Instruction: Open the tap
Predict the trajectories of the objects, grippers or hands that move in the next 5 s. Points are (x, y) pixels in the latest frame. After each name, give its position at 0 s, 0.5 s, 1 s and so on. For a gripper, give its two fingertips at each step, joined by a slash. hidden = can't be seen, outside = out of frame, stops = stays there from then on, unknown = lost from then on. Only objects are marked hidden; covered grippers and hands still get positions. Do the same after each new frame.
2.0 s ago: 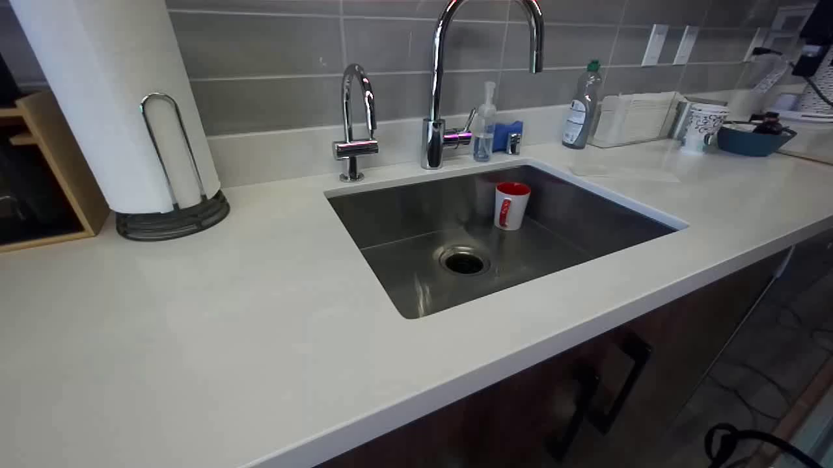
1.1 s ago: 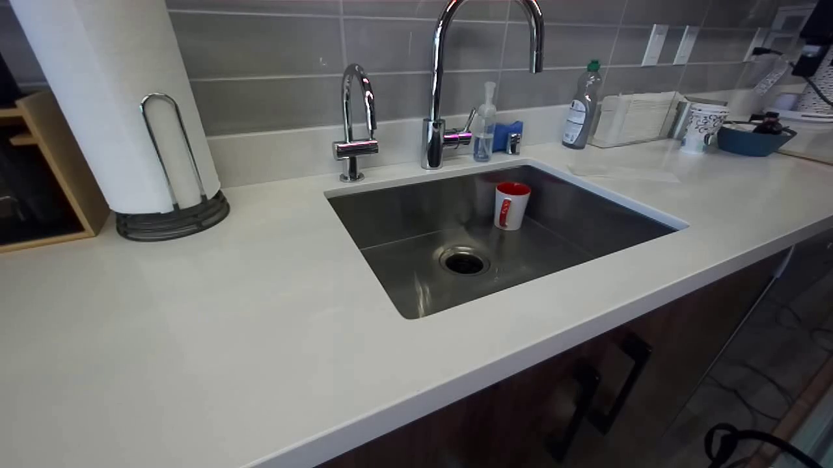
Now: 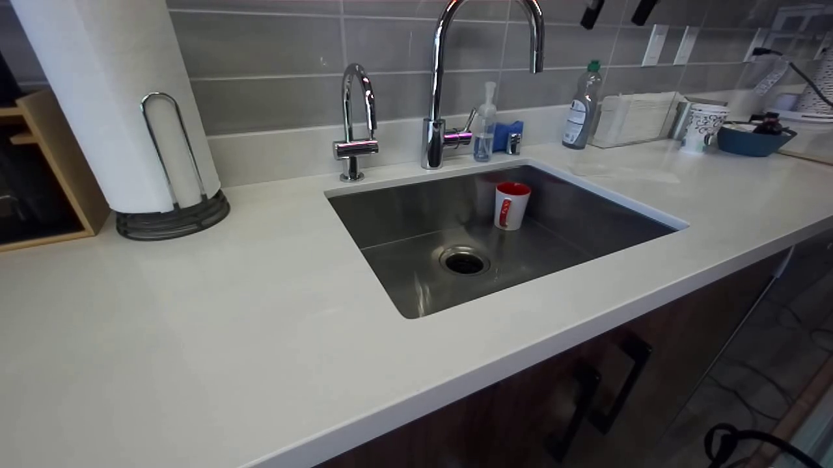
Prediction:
gripper: (633, 23)/(586, 26) (570, 52)/(527, 55) (552, 64)/(510, 65) (552, 65)/(510, 66) (533, 82)/(491, 84) (512, 99)/(481, 99) (493, 105)/(472, 104) (484, 109)/(463, 108) (482, 113)/(463, 112) stops

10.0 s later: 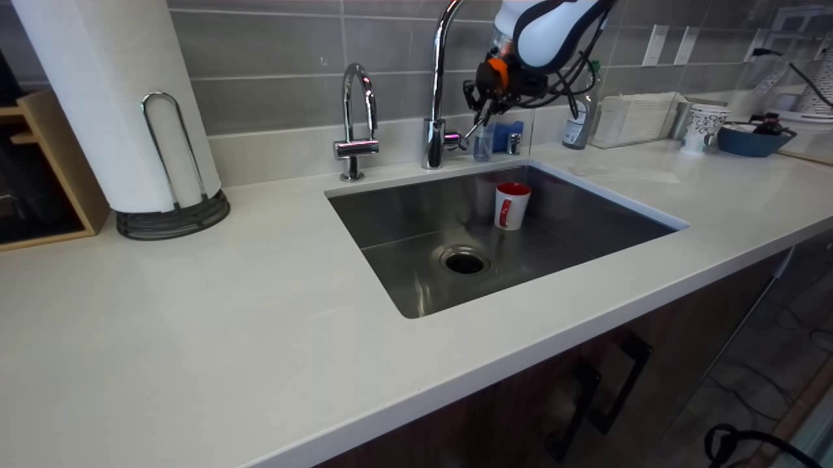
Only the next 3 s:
gripper: (483, 124)/(476, 122) (482, 121)/(475, 121) (475, 112)/(467, 113) (469, 114)/(458, 114) (495, 118)/(462, 122) (528, 105)/(482, 112) (567, 81)/(518, 83)

